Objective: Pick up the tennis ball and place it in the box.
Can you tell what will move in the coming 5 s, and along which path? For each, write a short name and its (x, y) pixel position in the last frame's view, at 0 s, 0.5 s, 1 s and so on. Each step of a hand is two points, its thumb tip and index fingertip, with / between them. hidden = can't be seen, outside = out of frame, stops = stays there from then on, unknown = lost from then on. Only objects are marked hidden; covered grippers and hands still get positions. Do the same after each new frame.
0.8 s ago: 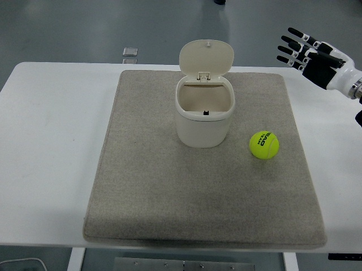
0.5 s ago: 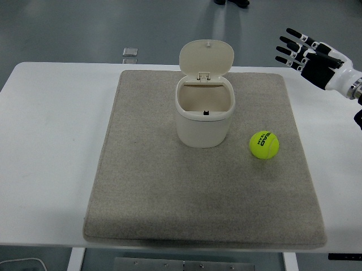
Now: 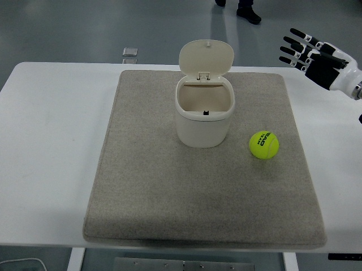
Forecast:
yellow tennis ball: (264, 145) (264, 145) (264, 145) (264, 145) (264, 145) (264, 145) (264, 145) (265, 147) (267, 134) (270, 115) (244, 97)
black and white robot hand: (312, 56)/(291, 30) (314, 59)/(291, 31) (296, 72)/(291, 47) (295, 84)/(289, 51) (282, 122)/(265, 84) (276, 149)/(253, 113) (271, 160)/(249, 125) (269, 162)/(250, 133) (270, 149)/(252, 122) (273, 130)/(256, 102) (247, 113)/(228, 82)

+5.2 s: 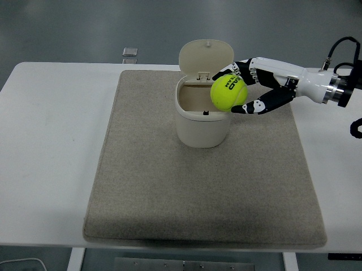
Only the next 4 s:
yellow tennis ball: (229, 93) (210, 89) (212, 89) (214, 102) (213, 109) stops
black and white robot hand: (232, 110)/(213, 78) (211, 104)/(197, 74) (212, 104)/(199, 74) (216, 107)/(202, 72) (232, 106)/(216, 68) (257, 88)/(244, 54) (272, 72)/(269, 45) (296, 75)/(276, 49) (299, 69)/(280, 45)

